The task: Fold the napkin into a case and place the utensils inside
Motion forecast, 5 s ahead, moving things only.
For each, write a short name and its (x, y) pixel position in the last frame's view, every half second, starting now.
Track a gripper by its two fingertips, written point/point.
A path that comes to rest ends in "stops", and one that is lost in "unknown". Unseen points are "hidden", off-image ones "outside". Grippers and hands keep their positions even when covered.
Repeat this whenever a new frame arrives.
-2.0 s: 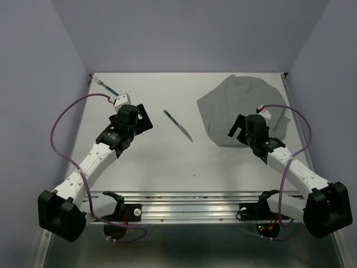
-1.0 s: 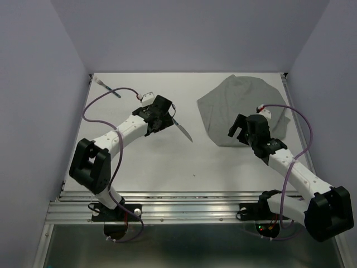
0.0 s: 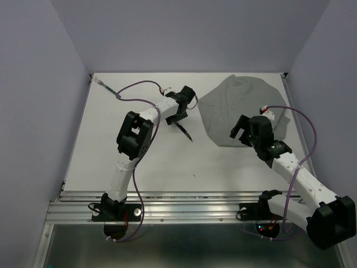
grey cloth napkin: (242, 111) (242, 111) (242, 111) (242, 111) (240, 112) (234, 115) (218, 126) stops
green-handled knife: (178, 126) (173, 128) (153, 131) (138, 133) stops
robot's left gripper: (170, 123)/(179, 119) (169, 124)/(174, 121) (148, 126)/(149, 126) (125, 132)/(135, 126) (125, 122)/(137, 114) (128, 124)/(143, 115) (148, 127)/(164, 121) (169, 129)/(184, 126) (177, 124)/(189, 123) (179, 126)/(184, 125) (179, 127)/(179, 127)
robot's right gripper: (234, 130)/(250, 137) (234, 130)/(250, 137) (232, 132)/(249, 139) (219, 126)/(231, 130) (205, 127)/(211, 129) (191, 134)/(191, 134) (191, 139)/(206, 137) (221, 133)/(237, 137) stops

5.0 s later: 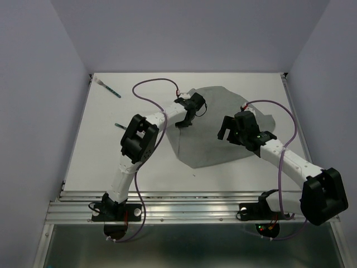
grey cloth napkin: (216, 126) (214, 127) (212, 128) (211, 129) stops
robot's left gripper: (179, 127)/(179, 127) (176, 124)/(176, 124) (161, 139)/(162, 139) (146, 146)/(159, 141) (148, 143)/(156, 139) (154, 141)/(154, 141) (156, 145)/(156, 145) (157, 146)/(157, 146) stops
robot's right gripper: (220, 134)/(236, 138) (221, 135)/(238, 140) (223, 138)/(240, 143) (222, 139)/(239, 143) (222, 139)/(239, 144) (222, 139)/(239, 144) (235, 137)/(251, 144) (222, 138)/(235, 140) (216, 141)/(226, 142) (215, 139)/(218, 140) (220, 140)/(223, 140)

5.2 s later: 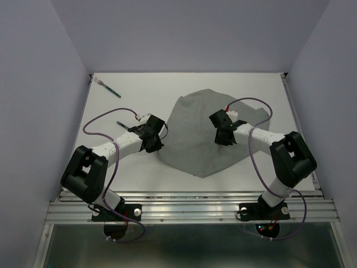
grey cloth napkin: (210, 131) (210, 130) (221, 92) (219, 108) (216, 124) (212, 141) (210, 137) (210, 129) (211, 123) (211, 131) (211, 135)
robot's left gripper: (158, 148)/(158, 148) (159, 142)/(159, 142) (159, 67)/(159, 67) (130, 53)/(130, 53) (133, 61)/(133, 61) (157, 93)/(157, 93) (165, 90)/(165, 90) (166, 82)/(166, 82) (162, 91)/(162, 91) (162, 110)/(162, 110) (165, 132)/(165, 132)
robot's right gripper: (222, 141)/(222, 141) (235, 132)/(235, 132) (279, 63)/(279, 63) (324, 53)/(324, 53) (333, 69)/(333, 69) (272, 88)/(272, 88) (262, 87)/(262, 87) (260, 72)/(260, 72) (257, 81)/(257, 81) (264, 109)/(264, 109) (262, 131)/(262, 131)

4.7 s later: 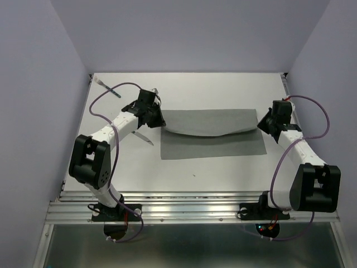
grey cloth napkin: (211, 134) (211, 135) (211, 136) (211, 137) (212, 135) (212, 128) (209, 124) (210, 129) (211, 133) (211, 136) (211, 137)
robot's left gripper: (164, 124)/(164, 124) (166, 130)/(166, 130) (166, 142)/(166, 142) (166, 148)/(166, 148) (169, 139)/(169, 139) (166, 96)/(166, 96) (162, 90)/(162, 90) (164, 119)/(164, 119) (168, 130)/(168, 130) (166, 135)/(166, 135) (166, 147)/(166, 147)
robot's right gripper: (262, 125)/(262, 125) (263, 130)/(263, 130) (264, 133)/(264, 133) (263, 140)/(263, 140) (265, 128)/(265, 128) (263, 84)/(263, 84) (256, 84)/(256, 84) (261, 110)/(261, 110) (262, 126)/(262, 126) (262, 130)/(262, 130) (261, 137)/(261, 137)

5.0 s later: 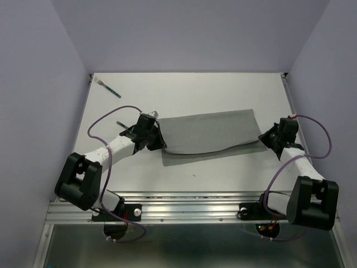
robot's left gripper: (166, 146)/(166, 146) (169, 134)/(169, 134) (170, 149)/(170, 149) (171, 149)/(171, 149) (174, 136)/(174, 136) (172, 155)/(172, 155) (171, 150)/(171, 150) (169, 157)/(169, 157) (167, 150)/(176, 148) (171, 147)/(177, 146) (163, 138)/(168, 136)
robot's right gripper: (261, 137)/(261, 137) (266, 125)/(266, 125) (265, 134)/(265, 134) (266, 134)/(266, 134) (271, 116)/(271, 116) (265, 135)/(265, 135) (267, 132)/(267, 132) (264, 137)/(265, 138) (263, 130)/(269, 136) (259, 131)/(261, 134) (254, 143)/(257, 146)

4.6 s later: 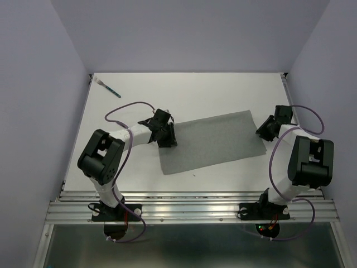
grey cloth napkin: (212, 142) (208, 142) (203, 141) (202, 141) (202, 141) (202, 141) (202, 141) (203, 141) (205, 141) stops
robot's left gripper: (170, 145)/(176, 144) (162, 138)/(168, 136) (169, 127)/(175, 125) (175, 125)/(181, 123) (174, 126)/(179, 124) (174, 126)/(179, 124) (164, 123)/(169, 120) (159, 121)/(165, 118) (161, 121)/(166, 118) (161, 121)/(166, 119) (158, 121)/(163, 118)
robot's right gripper: (258, 133)/(261, 136) (254, 145)/(257, 147) (233, 123)/(236, 125) (200, 115)/(203, 116) (216, 117)/(217, 118) (244, 119)/(244, 119) (246, 119)/(247, 119) (246, 119)/(247, 119) (249, 119)/(249, 119) stops

